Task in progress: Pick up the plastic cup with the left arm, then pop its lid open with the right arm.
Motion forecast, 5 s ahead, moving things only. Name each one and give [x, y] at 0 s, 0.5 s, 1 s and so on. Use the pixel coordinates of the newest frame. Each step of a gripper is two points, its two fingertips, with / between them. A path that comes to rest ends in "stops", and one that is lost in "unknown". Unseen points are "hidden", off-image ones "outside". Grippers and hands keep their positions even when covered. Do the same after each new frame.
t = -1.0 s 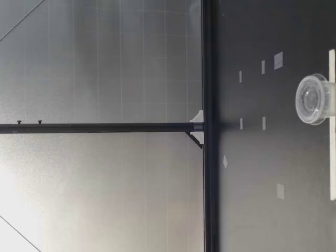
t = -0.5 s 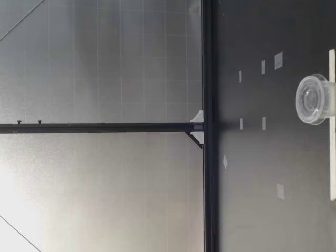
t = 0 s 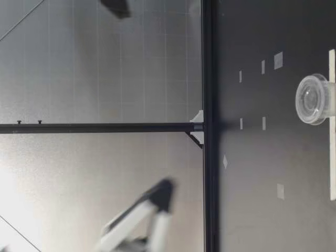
clear plastic cup: [319, 99] [319, 99] [319, 99] [319, 99] [319, 99] [322, 95] [323, 93] [300, 91] [202, 99] [109, 133] [112, 125]
clear plastic lid: [310, 99] [310, 99] [310, 99] [310, 99] [310, 99] [317, 89] [321, 83] [297, 83] [194, 91] [95, 130] [98, 121]
left gripper: [171, 182]/[166, 180] [262, 152]/[253, 149] [326, 146]/[296, 145] [331, 137]/[304, 136] [335, 128]/[312, 127] [335, 110]/[315, 113] [335, 98]/[317, 104] [318, 91]/[298, 99] [221, 96]/[211, 95] [118, 123]/[119, 127] [121, 115]/[123, 119]
right gripper: [127, 16]/[122, 18] [230, 57]/[224, 61] [281, 79]/[275, 82] [293, 84]/[287, 86] [305, 90]/[298, 90] [316, 84]/[309, 85] [323, 77]/[316, 79] [297, 60]/[291, 63] [184, 17]/[178, 20] [140, 9]/[130, 11] [133, 40]/[105, 39]

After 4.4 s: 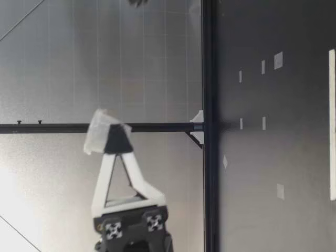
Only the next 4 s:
clear plastic cup: [109, 134] [112, 126] [115, 118] [117, 114] [119, 112] [120, 111] [126, 108] [129, 107] [129, 107]
clear plastic lid: [94, 132] [98, 123] [101, 115] [100, 112] [136, 83] [300, 19] stops
left gripper: [117, 125]/[119, 129] [121, 116]/[122, 121] [124, 108]/[126, 113] [125, 100]/[127, 106] [131, 99]/[132, 106] [132, 98]/[133, 105] [139, 95]/[140, 102] [142, 94]/[142, 101] [142, 94]/[142, 101]
right gripper: [142, 3]/[135, 5] [135, 34]/[110, 33] [128, 65]/[85, 61] [110, 91]/[46, 80] [13, 65]/[3, 34] [40, 39]/[18, 21] [50, 38]/[30, 19] [55, 37]/[35, 18] [58, 37]/[38, 17]

